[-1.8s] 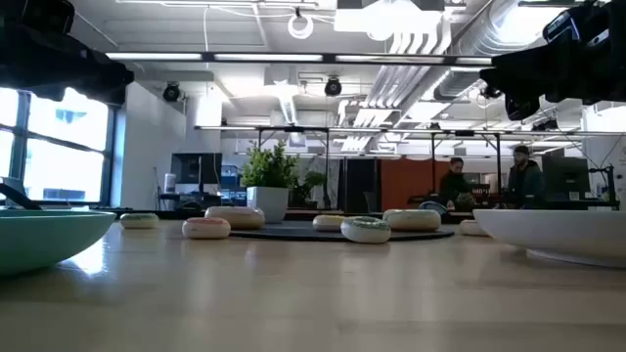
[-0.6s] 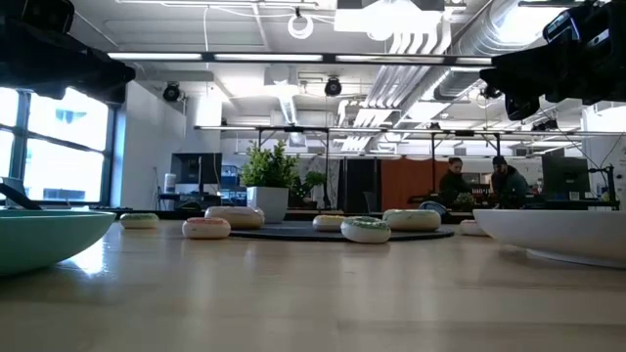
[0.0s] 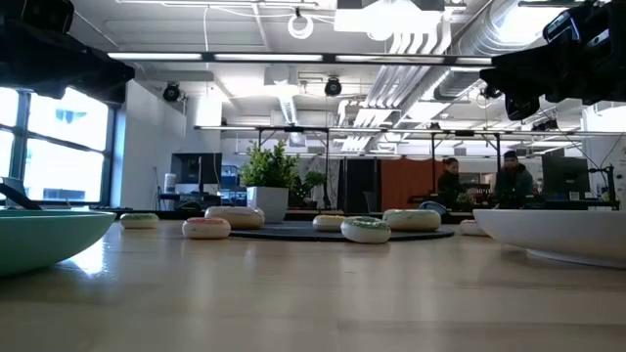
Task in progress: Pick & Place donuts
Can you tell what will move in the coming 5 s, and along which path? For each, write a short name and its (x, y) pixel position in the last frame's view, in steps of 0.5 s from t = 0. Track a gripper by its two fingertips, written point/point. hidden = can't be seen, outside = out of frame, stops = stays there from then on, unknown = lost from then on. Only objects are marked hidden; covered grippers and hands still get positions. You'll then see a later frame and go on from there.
robot's left gripper: (130, 71)/(100, 61) (130, 70)/(100, 60) (130, 69)/(100, 59) (130, 69)/(100, 59) (130, 69)/(100, 59) (130, 69)/(100, 59) (136, 66)/(109, 56) (145, 61)/(123, 49) (148, 31)/(128, 12) (146, 15)/outside (148, 18)/outside
robot's right gripper: (491, 64)/(480, 75) (491, 64)/(480, 75) (491, 64)/(480, 75) (491, 64)/(480, 75) (491, 64)/(480, 75) (491, 64)/(480, 75) (491, 63)/(480, 74) (474, 64)/(472, 73) (470, 65)/(468, 75) (514, 127)/(514, 136) (566, 183)/(567, 187)

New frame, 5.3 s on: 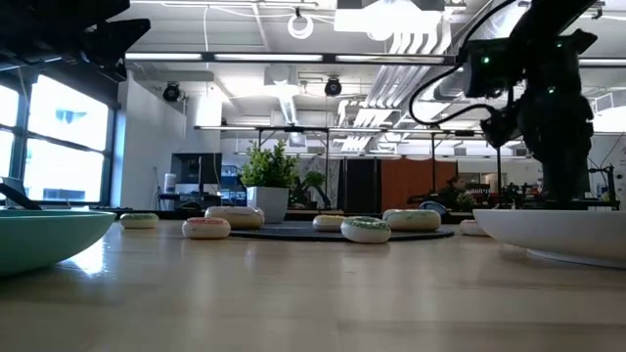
large white-iced donut: hidden hidden hidden (540, 164) (590, 188) (578, 201) (565, 222) stops
robot's left gripper: (148, 21)/(128, 0) (149, 27)/(128, 7) (149, 28)/(130, 8) (151, 30)/(133, 11) (151, 30)/(133, 11) (151, 30)/(133, 11) (151, 30)/(133, 11) (156, 35)/(142, 16) (162, 49)/(154, 30) (174, 43)/(170, 29) (190, 89)/(193, 83)
robot's right gripper: (565, 204)/(566, 205) (565, 228)/(568, 225) (554, 202)/(555, 202) (544, 147)/(543, 149) (619, 191)/(611, 193) outside/(609, 196) (612, 153)/(583, 181) (409, 136)/(404, 138) (410, 208)/(409, 206) (412, 215)/(412, 213) (413, 216)/(412, 213)

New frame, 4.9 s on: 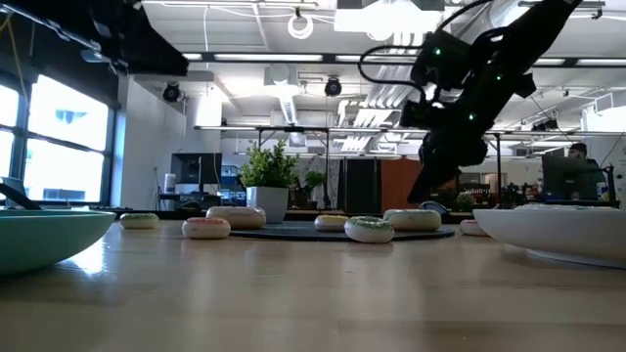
large pale green donut: (412, 220) (411, 209) (439, 194) (515, 194) (592, 194) (620, 194) stops
large lilac drizzled donut: (236, 218) (240, 218) (243, 218) (243, 218) (243, 218) (243, 218) (243, 218) (243, 218) (248, 214) (273, 185) (313, 125)
small green-sprinkled donut: (370, 230) (378, 229) (384, 229) (384, 229) (384, 229) (384, 229) (384, 229) (384, 229) (388, 229) (398, 229) (398, 229)
robot's left gripper: (188, 74)/(190, 66) (194, 117)/(198, 113) (194, 117)/(199, 112) (194, 117)/(199, 111) (194, 117)/(199, 111) (194, 117)/(199, 111) (207, 133)/(212, 127) (238, 186)/(243, 191) (236, 224)/(237, 231) (284, 169)/(284, 169) (343, 63)/(342, 62)
robot's right gripper: (411, 206)/(410, 204) (416, 225)/(416, 223) (422, 152)/(422, 152) (572, 159)/(572, 159) outside outside (534, 85)/(515, 95) (464, 99)/(458, 102) (462, 104)/(454, 105) (440, 71)/(429, 64) (413, 74)/(402, 69)

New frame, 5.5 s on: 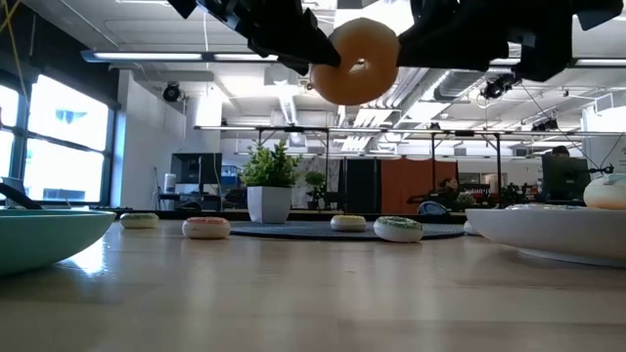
large lilac drizzled donut: (355, 62) (354, 59) (361, 60) (367, 53) (370, 53) (372, 61) (431, 76) (499, 92) (557, 110) (586, 136) (615, 162)
robot's left gripper: (340, 64)/(339, 63) (340, 65)/(339, 64) (344, 60)/(344, 59) (351, 48)/(350, 47) (358, 41)/(357, 39) (359, 44)/(356, 38) (350, 70)/(344, 57) (347, 73)/(341, 61) (346, 79)/(341, 68) (345, 86)/(344, 75) (346, 86)/(345, 75)
robot's right gripper: (393, 58)/(382, 53) (393, 48)/(382, 48) (400, 32)/(390, 29) (400, 31)/(389, 29) (397, 42)/(393, 40) (400, 55)/(398, 55) (415, 80)/(415, 80) (515, 73)/(515, 73) outside outside/(619, 123) outside

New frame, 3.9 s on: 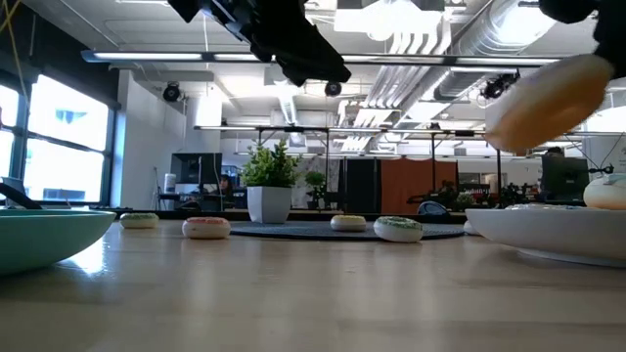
large pale green donut: (620, 194) (620, 195) (620, 196) (617, 202) (608, 216) stops
large lilac drizzled donut: (549, 104) (578, 129) (607, 155) (622, 175) (613, 186) stops
small light green donut: (140, 221) (140, 221) (140, 221) (140, 221) (140, 221) (140, 221) (140, 221) (140, 221) (139, 219) (138, 217) (148, 211)
robot's left gripper: (346, 76)/(339, 64) (346, 85)/(344, 75) (346, 86)/(345, 75) (343, 91)/(343, 82) (306, 108)/(303, 103) (221, 67)/(213, 62) (179, 106)/(175, 97) (149, 167)/(152, 167) (139, 207)/(143, 211) (137, 214)/(140, 218) (153, 192)/(153, 192)
robot's right gripper: (602, 79)/(601, 79) (624, 123)/(617, 121) outside (600, 63)/(556, 55) (447, 61)/(437, 64) (402, 129)/(402, 131) (427, 164)/(425, 164) (363, 141)/(365, 146) (357, 152)/(359, 156) (345, 131)/(346, 136) (328, 92)/(332, 100)

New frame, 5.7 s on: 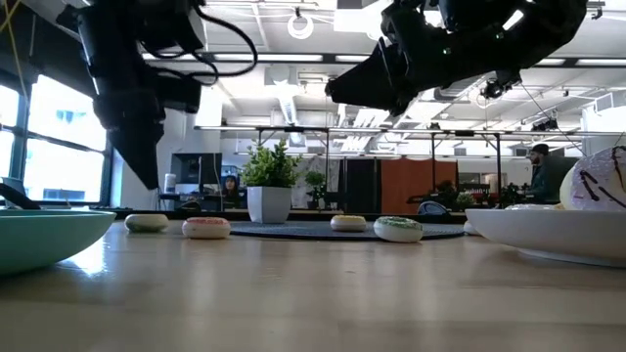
small light green donut: (147, 223) (147, 223) (153, 210) (2, 98) hidden hidden hidden hidden hidden hidden hidden
robot's left gripper: (156, 186)/(156, 186) (147, 218)/(147, 224) (153, 202)/(153, 202) outside outside outside outside (61, 196)/(51, 188) (216, 167)/(212, 166) (211, 216)/(207, 217) (219, 200)/(213, 201)

